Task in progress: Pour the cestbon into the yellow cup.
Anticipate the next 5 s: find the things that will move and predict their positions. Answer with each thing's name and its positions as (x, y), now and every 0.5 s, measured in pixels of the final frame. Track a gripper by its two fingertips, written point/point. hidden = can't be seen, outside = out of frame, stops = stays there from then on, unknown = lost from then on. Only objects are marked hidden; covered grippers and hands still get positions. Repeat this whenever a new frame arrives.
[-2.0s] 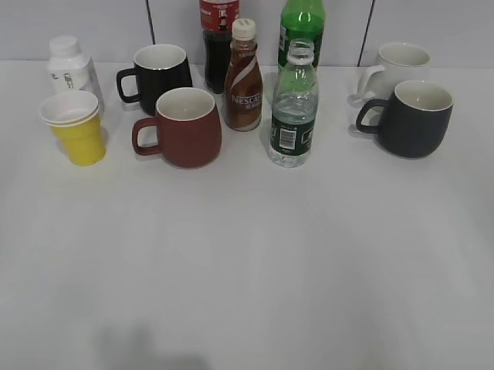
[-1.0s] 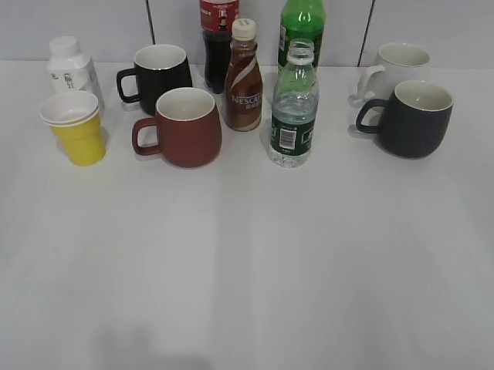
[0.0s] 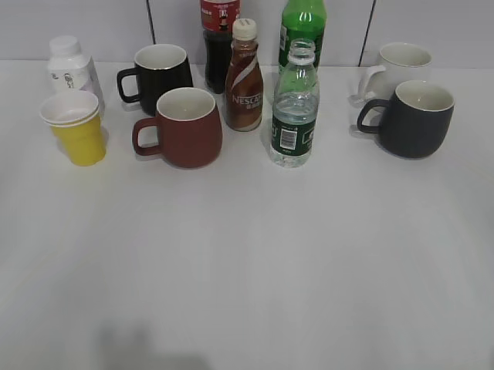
yellow paper cup: (75, 127) (75, 127) (75, 127) (75, 127) (75, 127) (75, 127) (75, 127) (75, 127) (75, 128) (75, 130) (60, 144)
robot's left gripper: outside outside outside outside/(6, 75) (29, 154)/(51, 160) (39, 161)/(77, 169) (52, 135)/(92, 143) (67, 129)/(104, 137) (79, 129)/(109, 137) (84, 134)/(106, 140) (63, 143)/(88, 151)
robot's right gripper: outside outside outside (434, 66)/(475, 58) (408, 76)/(446, 67) (372, 111)/(409, 98) (353, 129)/(391, 115) (352, 126)/(390, 113) (350, 128)/(389, 113) (343, 125)/(381, 109) (305, 139)/(341, 118)

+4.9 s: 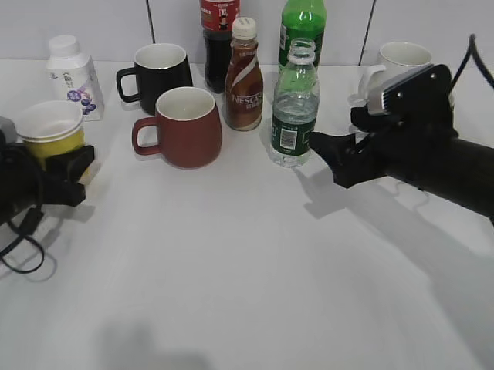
yellow paper cup: (56, 142) (72, 151) (85, 161) (123, 162) (180, 158) (220, 174) (233, 184) (237, 183) (244, 186) (251, 189) (248, 186)
clear Cestbon water bottle with dark green label: (294, 108) (295, 107) (295, 105) (295, 102) (292, 99) (295, 87) (299, 90) (301, 100) (300, 97) (299, 94) (296, 94)
robot's left gripper: (67, 144)/(91, 151) (87, 148)/(108, 160) (107, 162)/(125, 176) (137, 167)/(154, 184) (201, 153)/(218, 174) (239, 173)/(256, 195) (245, 181)/(261, 203) (248, 186)/(263, 208) (251, 186)/(267, 208) (261, 190)/(276, 212) (259, 186)/(274, 208)
robot's right gripper: (313, 138)/(348, 117) (286, 134)/(318, 114) (270, 135)/(300, 116) (269, 121)/(291, 108) (267, 123)/(288, 106) (278, 101)/(294, 70) (282, 124)/(289, 89) (286, 122)/(287, 86) (284, 112)/(282, 76) (286, 105)/(283, 70) (285, 103)/(280, 68)

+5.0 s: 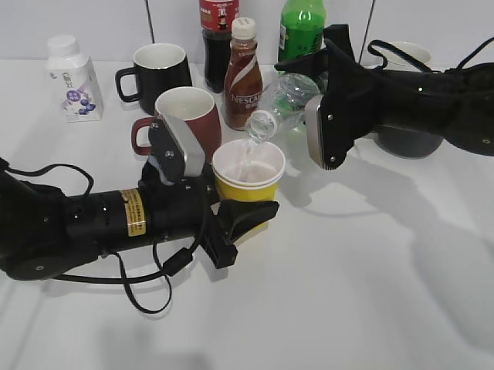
yellow paper cup: (248, 186) (248, 187) (249, 187) (249, 187) (249, 188) (249, 188) (249, 188) (249, 188) (246, 182) (224, 164) (163, 152)
clear Cestbon water bottle with dark green label: (296, 94) (296, 94) (295, 94) (295, 94) (295, 94) (294, 94) (294, 93) (296, 90) (294, 82) (289, 61) (302, 53)
robot's left gripper: (259, 186)/(274, 208) (258, 186)/(274, 207) (259, 187)/(274, 209) (259, 188)/(274, 209) (259, 188)/(274, 210) (259, 188)/(274, 210) (259, 188)/(274, 210) (259, 189)/(274, 210) (259, 184)/(274, 205) (239, 167)/(255, 187) (176, 153)/(194, 169)
robot's right gripper: (285, 103)/(280, 68) (285, 101)/(279, 67) (284, 101)/(279, 67) (285, 100)/(278, 66) (284, 100)/(278, 66) (285, 98)/(278, 65) (284, 98)/(277, 65) (284, 98)/(278, 64) (275, 102)/(279, 64) (264, 90)/(282, 61) (269, 70)/(292, 50)

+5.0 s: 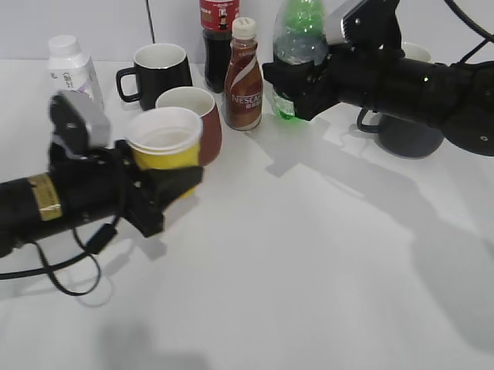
yellow paper cup: (168, 154) (118, 124) (89, 107) (88, 114) (87, 121) (85, 126) (83, 129) (80, 131) (77, 132) (76, 132) (81, 131)
clear Cestbon water bottle with dark green label: (300, 52) (317, 59) (323, 69) (324, 70) (325, 72) (325, 73) (325, 73) (325, 73) (326, 72) (320, 85) (312, 100)
robot's left gripper: (182, 155)/(199, 172) (132, 125)/(152, 138) (99, 108)/(123, 118) (85, 119)/(110, 125) (96, 128)/(120, 133) (86, 136)/(110, 140) (81, 134)/(114, 140) (77, 132)/(115, 139) (62, 151)/(102, 157) (61, 155)/(100, 162) (70, 140)/(108, 147)
robot's right gripper: (268, 70)/(291, 50) (283, 79)/(308, 67) (289, 83)/(314, 75) (291, 86)/(317, 77) (291, 86)/(317, 77) (292, 87)/(317, 78) (292, 87)/(317, 78) (292, 87)/(317, 78) (292, 87)/(318, 77) (290, 100)/(315, 91) (282, 119)/(305, 109)

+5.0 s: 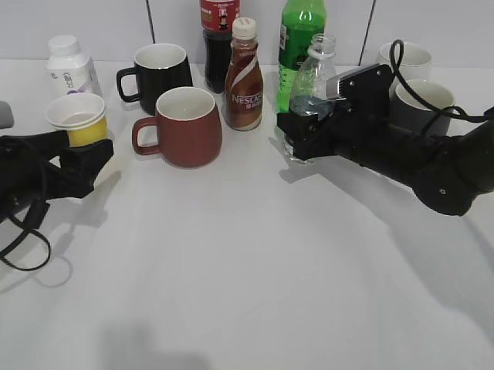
robot's left gripper: (70, 139)/(109, 147) (63, 128)/(102, 138) (41, 131)/(82, 136) outside/(40, 133) outside outside outside outside outside outside outside
robot's right gripper: (282, 120)/(305, 109) (275, 129)/(305, 112) (291, 153)/(324, 138) (316, 168)/(349, 156) (344, 166)/(378, 151) (481, 60)/outside outside outside outside outside outside

